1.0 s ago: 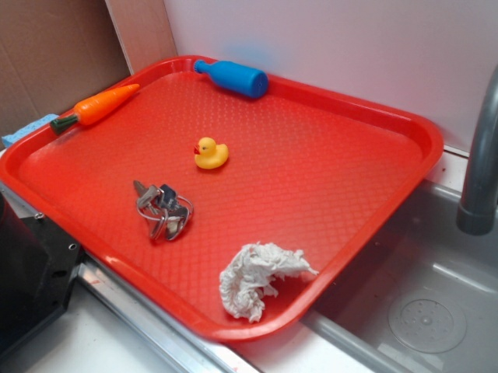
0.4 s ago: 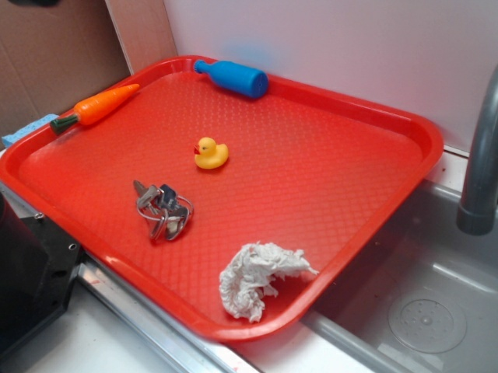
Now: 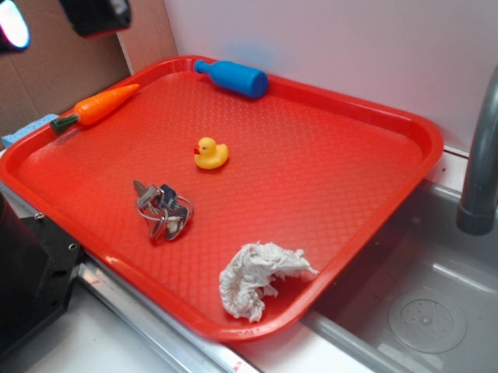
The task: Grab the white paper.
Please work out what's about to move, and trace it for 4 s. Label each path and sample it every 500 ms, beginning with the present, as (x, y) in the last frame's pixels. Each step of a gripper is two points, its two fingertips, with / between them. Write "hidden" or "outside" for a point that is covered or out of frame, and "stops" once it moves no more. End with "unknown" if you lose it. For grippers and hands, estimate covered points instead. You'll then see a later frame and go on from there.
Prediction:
crumpled white paper: (258, 277) (258, 277) (257, 278) (253, 281) (242, 279) (224, 273) (184, 181) (138, 69) (111, 2)
robot's right gripper: (25, 53)/(106, 34) (119, 131)/(204, 106) (186, 222)/(269, 210) (221, 278)/(299, 274) (239, 294)/(289, 293) (242, 293)/(267, 293) (198, 176)/(219, 174) (153, 45)/(171, 45) outside

